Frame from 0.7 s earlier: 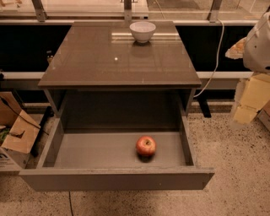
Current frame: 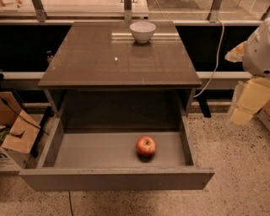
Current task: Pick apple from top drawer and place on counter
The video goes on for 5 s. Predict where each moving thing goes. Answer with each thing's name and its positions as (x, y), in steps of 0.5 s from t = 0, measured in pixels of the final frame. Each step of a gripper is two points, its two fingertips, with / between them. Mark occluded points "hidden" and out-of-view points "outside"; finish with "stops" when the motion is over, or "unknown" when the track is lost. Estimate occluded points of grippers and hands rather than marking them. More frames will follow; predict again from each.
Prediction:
red apple: (146, 146) (146, 146) (146, 146) (146, 146) (146, 146) (146, 146) (146, 146) (146, 146) (146, 146) (146, 146) (150, 140)
robot gripper: (232, 127)/(226, 57) (224, 135)/(222, 70) (216, 142)/(217, 82) (198, 151)/(199, 93) (177, 158)/(180, 104) (157, 162)/(164, 113) (145, 160)/(157, 117) (139, 157)/(152, 122) (138, 158)/(149, 130) (140, 156)/(147, 137) (147, 148)/(150, 133)

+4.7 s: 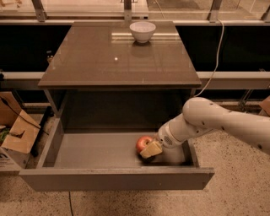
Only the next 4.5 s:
red apple: (146, 146) (151, 136) (157, 127) (161, 112) (164, 88) (164, 70) (163, 59) (157, 63) (151, 67) (146, 70)
robot gripper: (143, 155)/(146, 139) (149, 145)/(152, 130) (156, 135)/(157, 120) (161, 120)/(162, 106) (166, 95)/(165, 81) (164, 76)/(164, 64) (160, 64)/(162, 55) (152, 67)/(155, 58) (145, 71)/(148, 62) (140, 74)/(143, 65)

